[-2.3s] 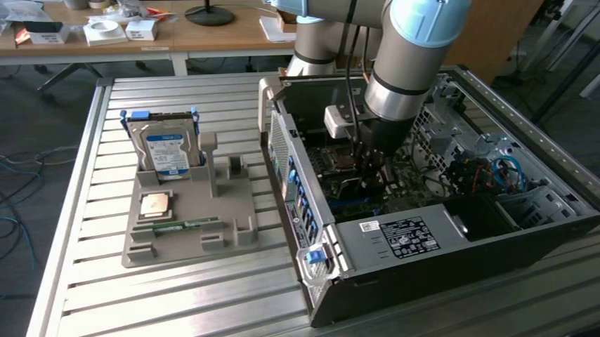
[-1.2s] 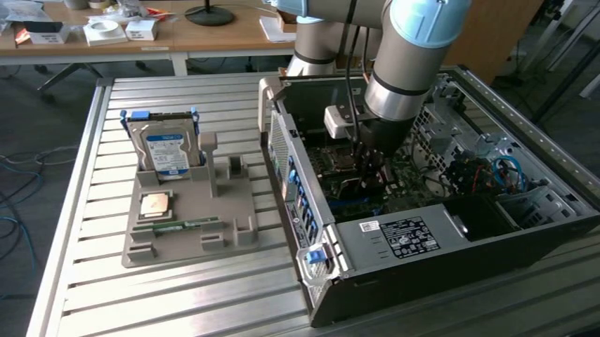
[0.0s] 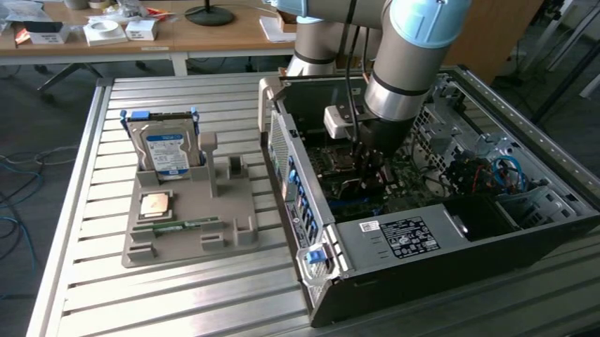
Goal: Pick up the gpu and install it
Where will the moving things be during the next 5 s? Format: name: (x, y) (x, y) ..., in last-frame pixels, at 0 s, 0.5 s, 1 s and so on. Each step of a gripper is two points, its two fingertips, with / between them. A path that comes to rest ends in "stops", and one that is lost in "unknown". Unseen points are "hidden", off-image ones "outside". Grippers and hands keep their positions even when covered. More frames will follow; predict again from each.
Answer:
gripper: (358, 183)/(361, 191) (357, 181)/(362, 192) (359, 177)/(364, 188) (360, 172)/(366, 182) (363, 164)/(369, 175) (366, 156)/(372, 167) (369, 147)/(375, 158) (372, 139)/(378, 150) (373, 135)/(380, 145) stops

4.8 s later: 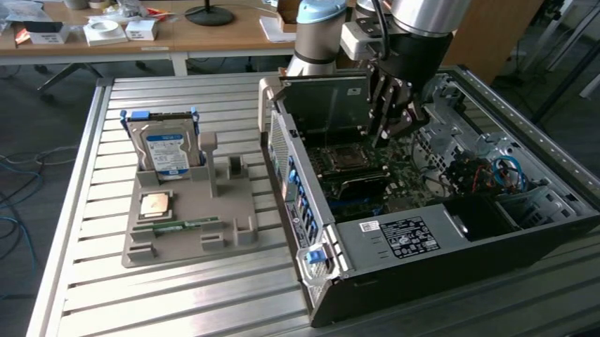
gripper: (373, 135)/(380, 145) (373, 135)/(380, 145) (375, 137)/(378, 143) (376, 140)/(376, 140) (376, 140)/(376, 140) (376, 142)/(376, 142) (374, 145)/(374, 146) (373, 149)/(373, 149) (372, 153)/(372, 153) (370, 156)/(371, 156) (369, 159)/(369, 160)

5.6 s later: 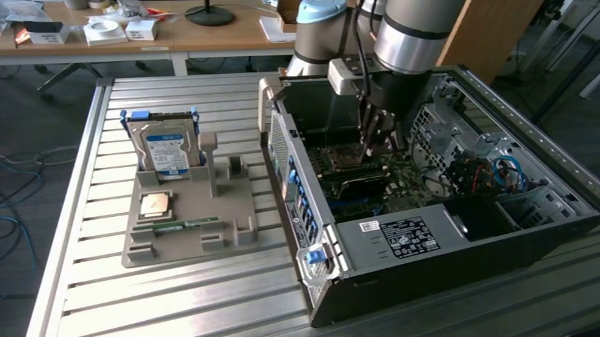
gripper: (365, 160)/(365, 161) (360, 161)/(360, 161) (358, 163)/(359, 163) (357, 167)/(357, 167) (356, 170)/(356, 170) (356, 171)/(356, 171) (353, 171)/(353, 171) (352, 173)/(352, 173) (351, 175)/(351, 176) stops

